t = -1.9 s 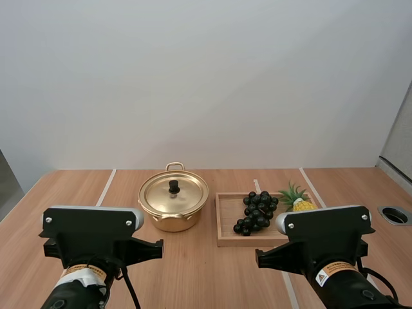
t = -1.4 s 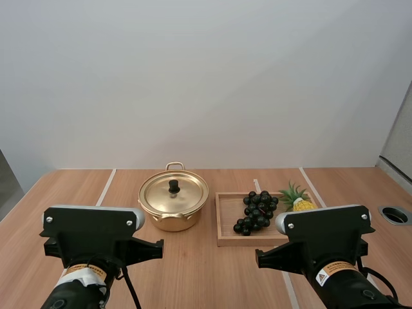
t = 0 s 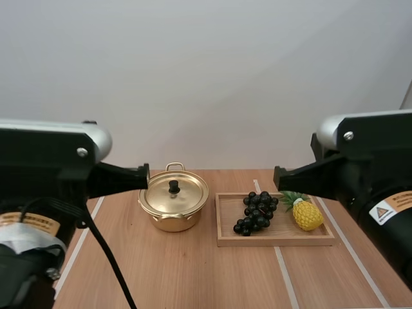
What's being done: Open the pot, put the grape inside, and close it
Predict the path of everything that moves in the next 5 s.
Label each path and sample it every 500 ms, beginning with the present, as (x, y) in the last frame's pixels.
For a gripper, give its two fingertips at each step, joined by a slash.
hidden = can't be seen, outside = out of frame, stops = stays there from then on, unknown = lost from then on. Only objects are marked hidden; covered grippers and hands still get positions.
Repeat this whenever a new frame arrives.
robot's left gripper: (84, 121)/(84, 121) (47, 44)/(47, 44) outside (97, 10)/(111, 11) (86, 31)/(131, 45) (131, 103)/(157, 124) (157, 141)/(175, 160) (163, 151)/(176, 169) (176, 161)/(187, 179) (175, 163)/(186, 182) (172, 167)/(184, 184)
robot's right gripper: (320, 137)/(320, 137) (342, 73)/(342, 73) (310, 24)/(310, 24) (298, 21)/(314, 21) (283, 20)/(328, 22) (278, 58)/(322, 51) (276, 84)/(318, 72) (276, 92)/(317, 81) (276, 95)/(317, 83) stops

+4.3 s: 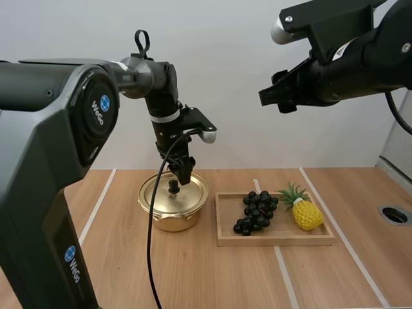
gold pot lid with black knob: (174, 192) (174, 192) (174, 192) (174, 192) (174, 192) (172, 153) (169, 97) hidden hidden hidden hidden
robot's left gripper: (175, 163)/(186, 182) (174, 165)/(184, 183) (172, 173)/(184, 190) (171, 184)/(182, 200) (171, 187)/(176, 194) (170, 152)/(175, 160) (150, 17)/(161, 28) outside outside outside outside
robot's right gripper: (276, 96)/(317, 84) (276, 96)/(317, 84) (276, 97)/(317, 84) (276, 97)/(317, 84) (272, 96)/(313, 84) (272, 94)/(313, 83) (271, 91)/(312, 80) (259, 128)/(296, 122) (256, 137)/(292, 141) (256, 138)/(292, 144) (252, 158)/(289, 165)

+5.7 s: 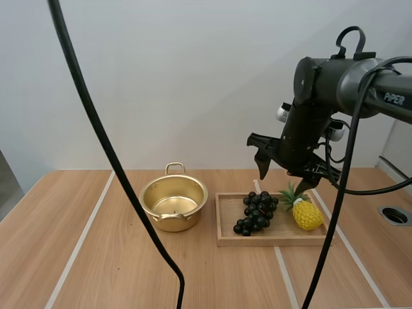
bunch of dark grapes: (257, 213) (257, 213) (257, 213) (257, 213) (254, 214) (252, 205) (252, 159) (242, 114) (213, 106) (182, 135) (163, 167)
robot's right gripper: (264, 176)/(297, 192) (257, 188)/(287, 203) (252, 197)/(279, 210) (248, 204)/(274, 217) (243, 207)/(268, 220) (248, 207)/(262, 214) (247, 158)/(261, 164) (238, 97)/(252, 98) (215, 110)/(226, 106) (181, 142)/(189, 138) (160, 168)/(168, 163)

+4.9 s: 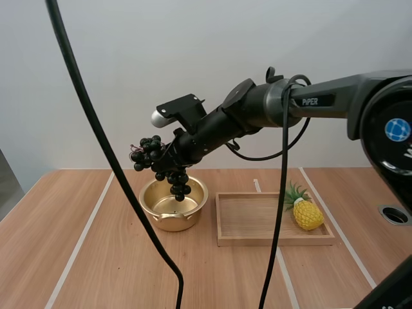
bunch of dark grapes: (162, 164) (167, 176) (175, 191) (175, 194) (175, 197) stops
robot's right gripper: (160, 168)/(167, 163) (165, 181)/(171, 176) (176, 196)/(182, 191) (178, 204)/(184, 199) (179, 210)/(185, 205) (171, 217)/(187, 204) (172, 179)/(190, 163) (181, 136)/(205, 116) (204, 143)/(234, 118) (245, 171)/(280, 137) (275, 183)/(275, 183)

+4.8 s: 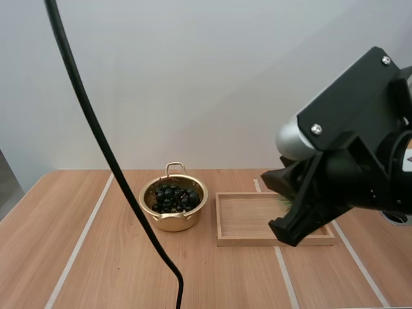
gold pot lid with black knob: hidden hidden hidden hidden (149, 86) (158, 145) (167, 174) (172, 177) (171, 181) (171, 181) (170, 187)
robot's left gripper: outside outside outside outside (143, 80)/(154, 87) (154, 142)/(160, 150) (164, 167)/(169, 174) (170, 167)/(175, 174) (166, 175)/(170, 181) (168, 175)/(173, 180) (165, 178)/(170, 183)
robot's right gripper: (267, 182)/(282, 168) (275, 183)/(275, 183) stops

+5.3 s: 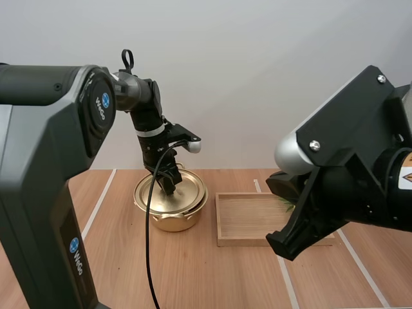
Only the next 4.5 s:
robot's left gripper: (165, 186)/(170, 191) (172, 187)/(177, 192) (172, 187)/(177, 193) (168, 182)/(182, 197) (158, 129)/(177, 148) (126, 63)/(158, 89) (84, 14)/(107, 26) (95, 106)/(95, 106) (72, 102)/(72, 102) (84, 141)/(85, 141)
robot's right gripper: (272, 184)/(272, 184) (270, 184)/(270, 184) (270, 184)/(270, 184) (270, 184)/(270, 184) (266, 185)/(266, 185) (266, 185)/(266, 185) (266, 185)/(266, 185) (275, 182)/(275, 182) (343, 149)/(343, 149) (349, 148)/(349, 148)

